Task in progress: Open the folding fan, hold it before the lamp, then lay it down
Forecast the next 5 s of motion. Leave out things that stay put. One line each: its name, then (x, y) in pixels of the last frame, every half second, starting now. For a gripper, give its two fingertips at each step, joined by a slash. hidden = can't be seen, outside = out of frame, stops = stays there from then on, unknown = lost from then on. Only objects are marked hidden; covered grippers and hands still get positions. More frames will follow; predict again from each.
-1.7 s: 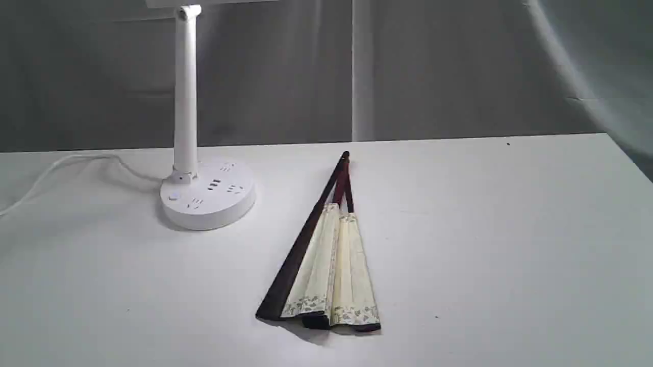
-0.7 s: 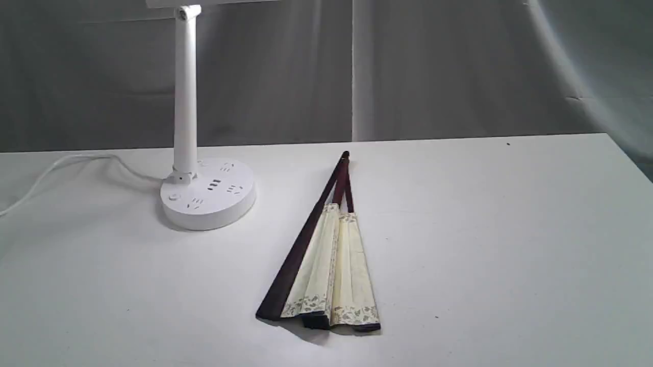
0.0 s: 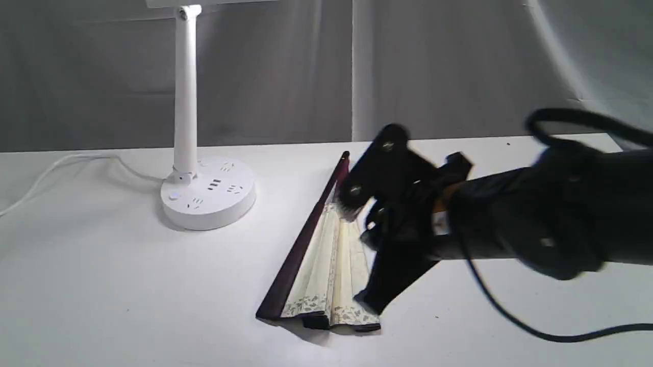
folding paper fan: (324, 257) (324, 257) (324, 257) (321, 256) (317, 254) (323, 243) (328, 220) (328, 202) (322, 193) (320, 197) (318, 207)
robot's right gripper: (371, 239)/(382, 224) (280, 267)/(327, 231) (304, 245)/(354, 235) (294, 271)/(339, 264) (303, 264)/(319, 261) (332, 245)/(334, 244) (321, 239)/(324, 239) (327, 199)/(329, 200) (316, 193)/(318, 193) (321, 196)/(322, 196) (333, 215)/(334, 214)

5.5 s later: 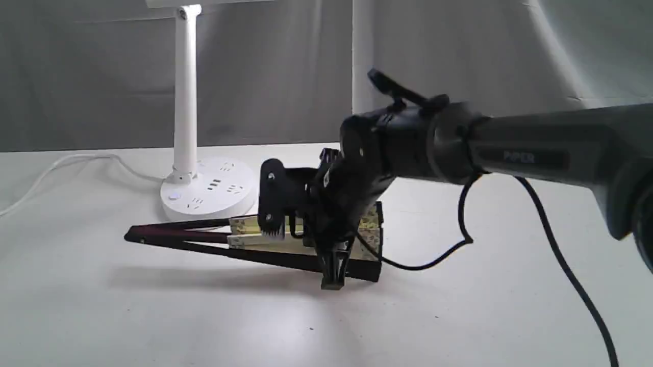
folding paper fan: (281, 243) (229, 184) (199, 137) (176, 107) (178, 91) (179, 85) (177, 85) (174, 89) (167, 109) (167, 112) (168, 114)
robot's left gripper: outside outside outside/(0, 237) (68, 179)/(116, 198) (127, 201)/(149, 210) (179, 158)/(211, 175) (219, 132)/(251, 155) (240, 151)/(268, 187) (244, 146)/(272, 183) (250, 154)/(264, 173) (253, 158)/(263, 171)
robot's right gripper: (311, 238)/(311, 236) (307, 189)/(307, 186) (309, 143)/(310, 140) (292, 141)/(293, 138) (291, 133)/(292, 130) (288, 134)/(290, 131) (286, 135)/(287, 132) (281, 139)/(283, 136) (271, 151)/(273, 148) (272, 157)/(273, 154) (272, 157)/(273, 154)

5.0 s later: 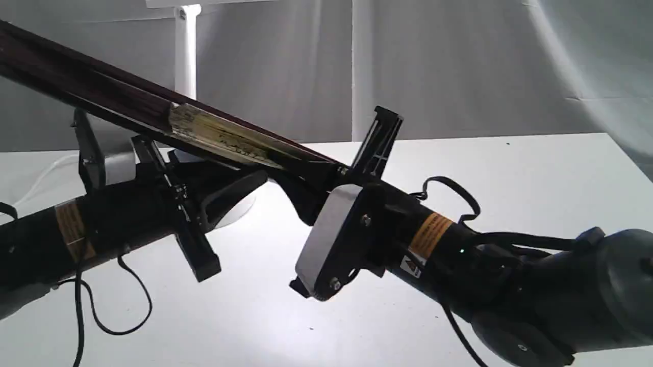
folding paper fan: (168, 114) (175, 113) (172, 114) (168, 115) (163, 123) (181, 140) (206, 157) (229, 168) (248, 181) (248, 181) (250, 186)
robot's left gripper: (253, 158)/(263, 171) (245, 144)/(256, 157) (234, 130)/(246, 144) (225, 120)/(237, 134) (219, 116)/(231, 131) (212, 111)/(225, 127) (209, 110)/(220, 127) (225, 116)/(234, 133) (239, 126)/(247, 143) stops
robot's right gripper: (272, 157)/(273, 154) (257, 173)/(284, 122) (251, 176)/(287, 120) (249, 176)/(291, 129) (253, 188)/(298, 165) (307, 180)/(343, 208) (314, 112)/(326, 169) (310, 138)/(312, 199) (306, 101)/(306, 157) (285, 107)/(285, 156) (284, 113)/(284, 122)

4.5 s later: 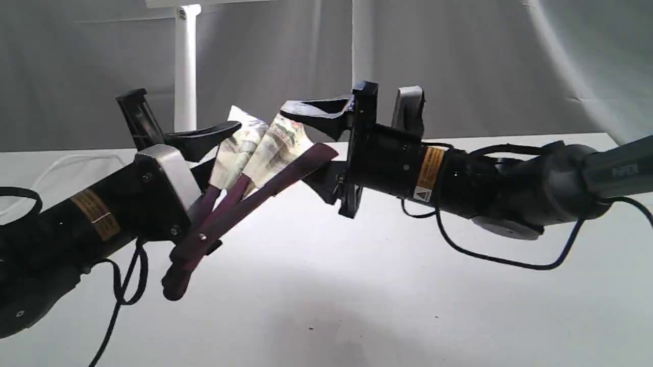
folding paper fan: (248, 181) (250, 186) (255, 191) (277, 196) (309, 199) (341, 201) (346, 204) (332, 207) (321, 210) (321, 213) (321, 216)
robot's left gripper: (239, 127)/(247, 144) (241, 128)/(247, 141) (234, 125)/(243, 143) (206, 95)/(253, 163) (159, 95)/(225, 123) (196, 151)/(236, 146) (199, 151)/(209, 138) (202, 175)/(208, 159) (224, 178)/(233, 158) (265, 166)/(278, 138) (277, 169)/(294, 143)
robot's right gripper: (285, 107)/(285, 156) (284, 113)/(284, 122) (285, 113)/(285, 118) (308, 117)/(308, 119) (356, 134)/(356, 136) (350, 124)/(350, 125) (348, 85)/(349, 87) (342, 136)/(342, 138) (341, 137)/(342, 139) stops

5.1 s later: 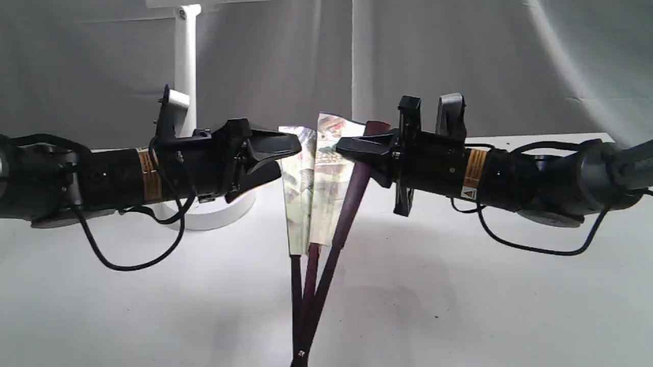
folding paper fan: (321, 217) (315, 221) (312, 206) (310, 205) (309, 207) (308, 208) (301, 181) (306, 166) (326, 157) (346, 146) (363, 136)
robot's left gripper: (282, 168)/(300, 142) (282, 165)/(301, 139) (284, 163)/(301, 138) (284, 157)/(299, 133) (288, 147)/(294, 138) (289, 138)/(290, 134) (262, 110)/(263, 108) (254, 104)/(255, 102) (249, 106)/(249, 105) stops
robot's right gripper: (339, 144)/(339, 146) (334, 148)/(334, 150) (324, 120)/(324, 122) (320, 128)/(320, 130) (319, 131)/(319, 133) (321, 132)/(321, 134) (334, 104)/(334, 106) (359, 93)/(359, 95) (393, 87)/(393, 89) (426, 81)/(425, 83) (463, 77)/(462, 79)

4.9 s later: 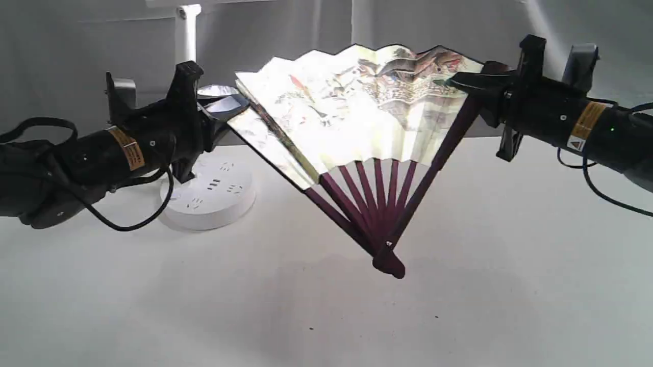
folding paper fan: (360, 138) (373, 130) (387, 123) (400, 115) (414, 105) (422, 101) (427, 99) (432, 96) (436, 99) (442, 97) (439, 102)
robot's right gripper: (458, 77)/(457, 79) (484, 75)/(484, 77) (503, 72)/(503, 74) (530, 69)/(529, 71) (559, 65)/(559, 67) (576, 66)/(576, 68) (586, 66)/(586, 68) (600, 68)/(600, 70) (607, 86)/(606, 88) (632, 87)/(631, 89) (630, 91)/(630, 93)

